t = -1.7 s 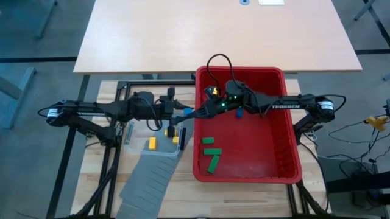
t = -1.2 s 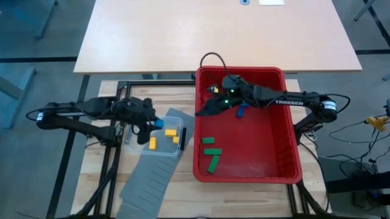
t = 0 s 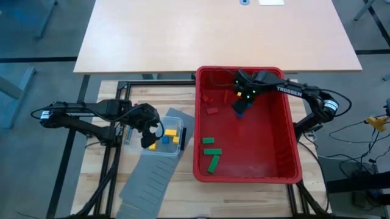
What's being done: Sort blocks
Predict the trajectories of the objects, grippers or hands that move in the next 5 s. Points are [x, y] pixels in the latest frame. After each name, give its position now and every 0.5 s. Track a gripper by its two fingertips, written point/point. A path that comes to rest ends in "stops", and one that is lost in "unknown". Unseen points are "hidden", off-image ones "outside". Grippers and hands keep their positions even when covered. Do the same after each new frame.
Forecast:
blue rectangular block: [246, 105] hidden hidden [230, 102] hidden hidden hidden hidden hidden [232, 113] [232, 113]
robot's right gripper: [239, 106]/[243, 102] [246, 108]/[251, 102] [244, 108]/[248, 102] [246, 107]/[251, 99] [231, 99]/[237, 93] [228, 103]/[234, 98] [230, 109]/[235, 104] [225, 107]/[229, 101] [226, 109]/[229, 104] [228, 114]/[231, 109] [226, 113]/[230, 108]

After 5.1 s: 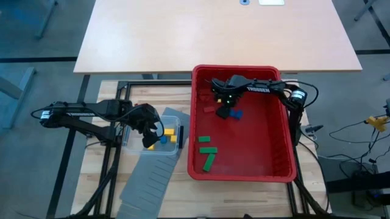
blue rectangular block: [232, 113] [232, 113] [232, 113] [232, 114] [234, 114] [229, 110] [217, 97] [200, 93] [184, 107] [180, 109] [168, 116]
robot's left gripper: [157, 129]/[160, 140] [157, 129]/[160, 140] [157, 129]/[160, 140] [157, 129]/[160, 140] [157, 129]/[160, 140] [159, 129]/[162, 140] [177, 104]/[175, 115] [184, 92]/[182, 102] [191, 98]/[189, 106] [189, 103]/[189, 106] [174, 113]/[174, 116]
robot's right gripper: [226, 111]/[229, 106] [226, 114]/[230, 108] [227, 116]/[230, 111] [227, 117]/[231, 111] [230, 120]/[232, 117] [228, 119]/[230, 116] [215, 98]/[216, 96] [200, 101]/[200, 98] [186, 113]/[185, 111] [185, 113]/[184, 110] [189, 110]/[190, 106]

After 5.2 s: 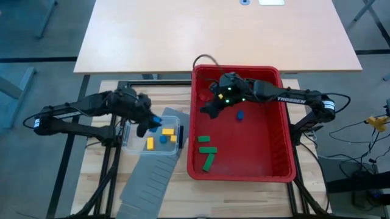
blue rectangular block: [155, 124] [153, 137] [158, 137] stops
blue triangular block: [240, 115] [240, 115] [240, 115] [240, 115] [240, 115] [240, 115] [239, 114] [238, 114] [238, 113] hidden [203, 93]
robot's left gripper: [161, 122]/[161, 125] [153, 128]/[156, 137] [154, 128]/[158, 138] [154, 128]/[158, 138] [154, 129]/[157, 138] [154, 129]/[158, 138] [154, 129]/[158, 138] [154, 128]/[158, 138] [155, 128]/[159, 137] [172, 120]/[174, 129] [185, 98]/[183, 108]
robot's right gripper: [200, 109]/[203, 105] [231, 109]/[236, 106] [234, 119]/[241, 117] [232, 115]/[238, 113] [235, 115]/[242, 114] [236, 111]/[242, 112] [236, 115]/[243, 117] [232, 115]/[238, 115] [232, 115]/[236, 114] [221, 109]/[224, 108] [204, 96]/[205, 95]

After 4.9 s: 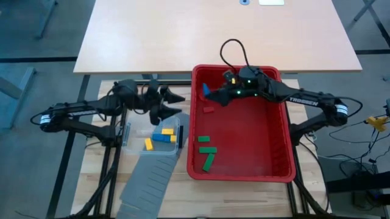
blue triangular block: [207, 91] [190, 99] [189, 104] [188, 105] [188, 106] [185, 109] [178, 115] [159, 130] [156, 142] [161, 149] [161, 149]
robot's left gripper: [184, 100]/[182, 110] [189, 97]/[187, 105] [190, 98]/[188, 105] [189, 98]/[188, 106] [189, 97]/[188, 105] [189, 101]/[188, 103] [183, 111]/[182, 114] [159, 125]/[160, 128] [154, 125]/[158, 134] stops
robot's right gripper: [207, 96]/[208, 95] [191, 106]/[191, 104] [188, 110]/[188, 108] [189, 112]/[189, 110] [188, 111]/[188, 109] [185, 112]/[185, 109] [187, 110]/[188, 106] [195, 104]/[198, 101] [213, 94]/[218, 91] [217, 98]/[223, 97] [218, 99]/[224, 98]

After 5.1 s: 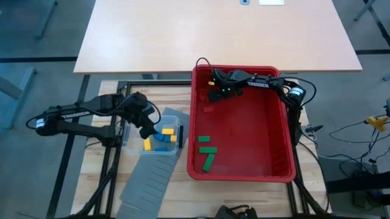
long red block: hidden hidden hidden [207, 86] [194, 89] [187, 95] [179, 103] [159, 115] [144, 131] [141, 140] [142, 142]
robot's left gripper: [154, 125]/[158, 133] [154, 125]/[158, 133] [155, 125]/[159, 133] [171, 106]/[172, 115] [177, 93]/[175, 101] [188, 90]/[186, 96] [188, 96]/[188, 97] [166, 108]/[166, 109] [146, 124]/[147, 127] [147, 123]/[151, 130] [147, 124]/[151, 131]
robot's right gripper: [218, 98]/[224, 96] [219, 100]/[222, 99] [219, 103]/[220, 103] [213, 97]/[214, 97] [195, 95]/[196, 94] [186, 108]/[186, 107] [185, 110]/[185, 109] [186, 110]/[187, 106] [207, 107]/[211, 103] stops

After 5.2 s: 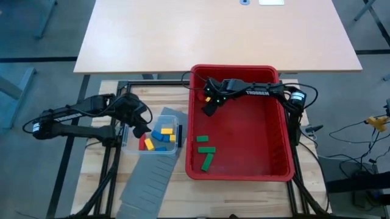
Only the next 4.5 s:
robot's right gripper: [209, 106]/[213, 103] [202, 100]/[204, 97] [206, 92]/[207, 92] [205, 100]/[208, 98] [201, 100]/[206, 96] [203, 103]/[207, 100] [203, 101]/[205, 100] [206, 99]/[207, 99] [202, 94]/[205, 93] [202, 98]/[205, 97]

